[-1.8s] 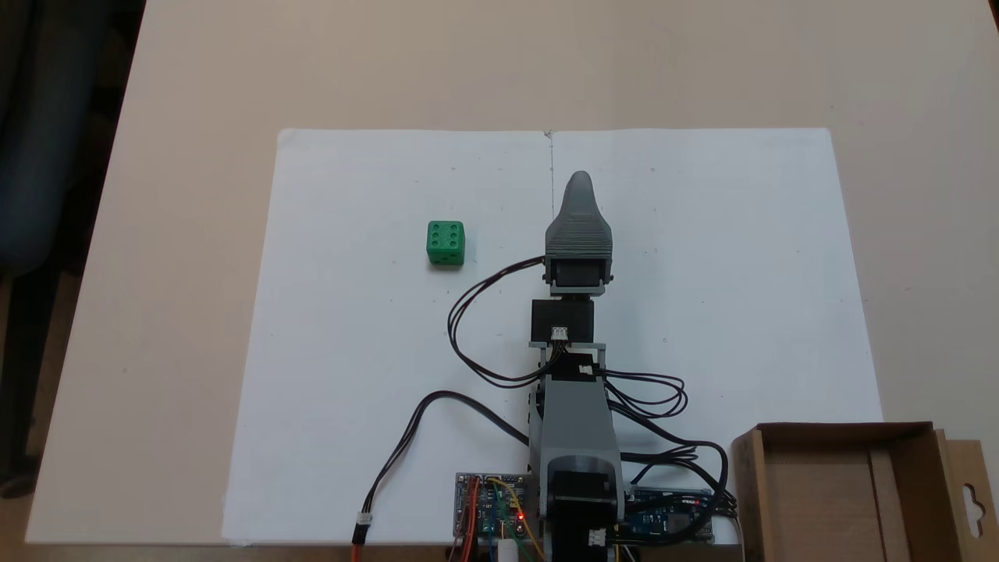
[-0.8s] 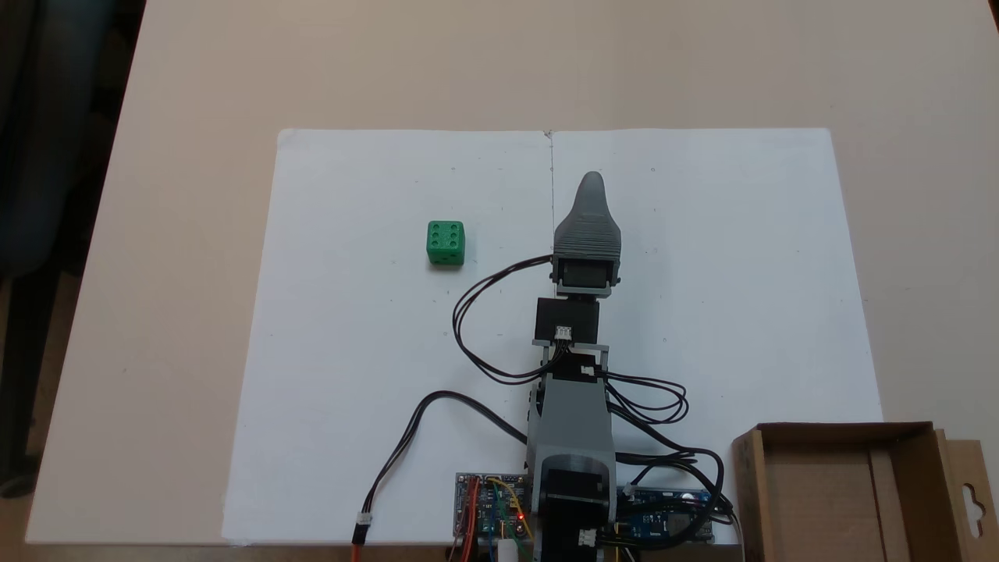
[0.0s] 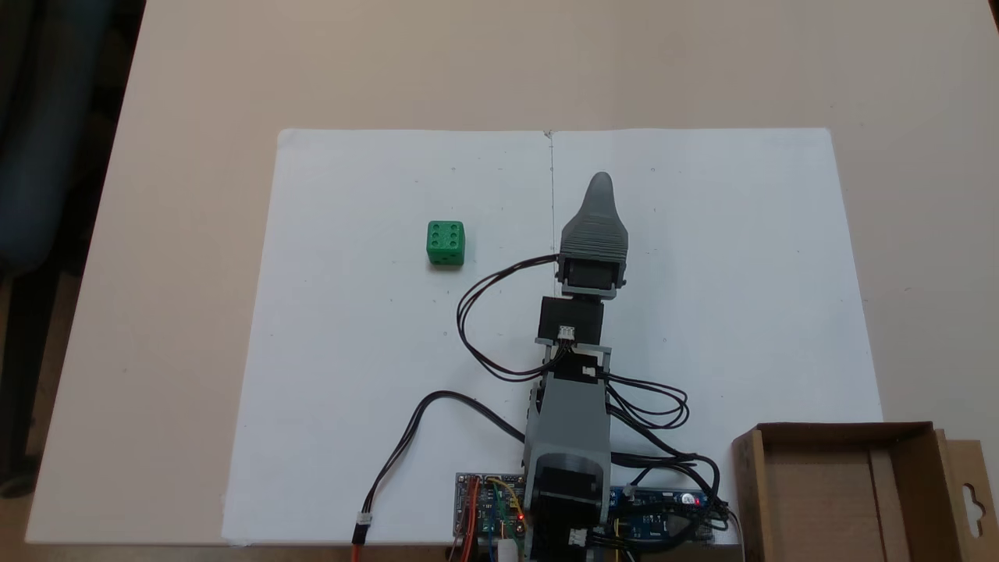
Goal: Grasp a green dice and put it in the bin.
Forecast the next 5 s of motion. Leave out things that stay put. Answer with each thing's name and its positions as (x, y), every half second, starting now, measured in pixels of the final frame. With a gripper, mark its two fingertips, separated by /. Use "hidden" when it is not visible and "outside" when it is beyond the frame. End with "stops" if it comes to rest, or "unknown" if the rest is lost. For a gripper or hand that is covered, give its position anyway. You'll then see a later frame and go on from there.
gripper: (603, 199)/(600, 190) (608, 161)/(603, 168) (614, 75)/(605, 118) (586, 124)/(571, 182) (526, 181)/(512, 242) (476, 135)/(467, 197) (452, 132)/(443, 190) (441, 143)/(429, 198) (430, 152)/(420, 206) (437, 164)/(426, 215) (427, 165)/(418, 215)

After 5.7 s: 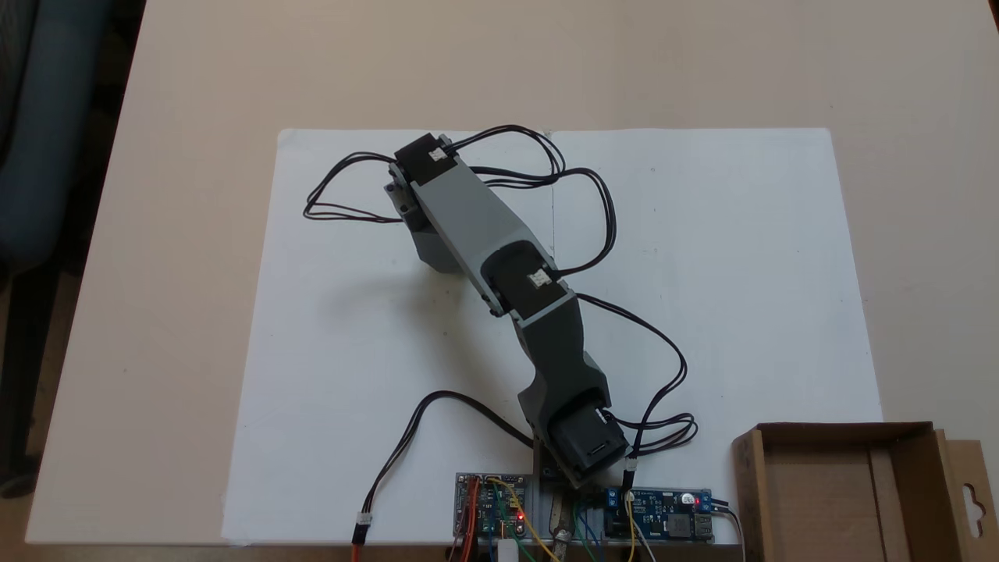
gripper: (432, 175)/(422, 223) (429, 184)/(421, 231) (429, 188)/(421, 234) (424, 192)/(417, 236) (427, 191)/(419, 234) (429, 205)/(423, 235) (429, 208)/(424, 232) (438, 198)/(434, 224) (520, 114)/(511, 143) (789, 136)/(763, 159) outside/(979, 388)

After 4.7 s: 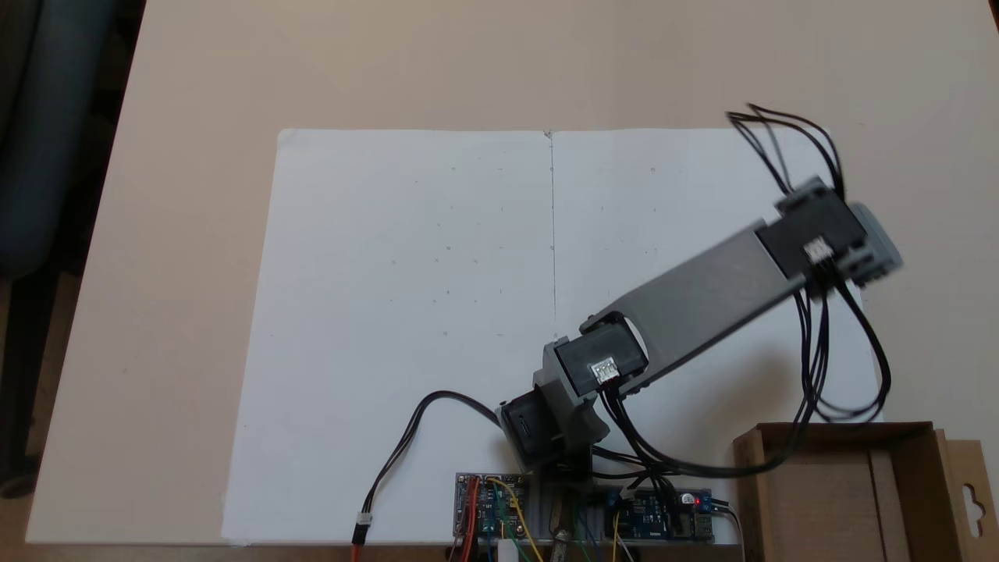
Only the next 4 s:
gripper: (914, 201)/(880, 221) outside/(986, 451) outside/(964, 487) outside/(967, 469) (903, 103)/(845, 159) (597, 9)/(589, 72) (577, 81)/(570, 130) (570, 144)/(564, 182) (571, 180)/(565, 206)

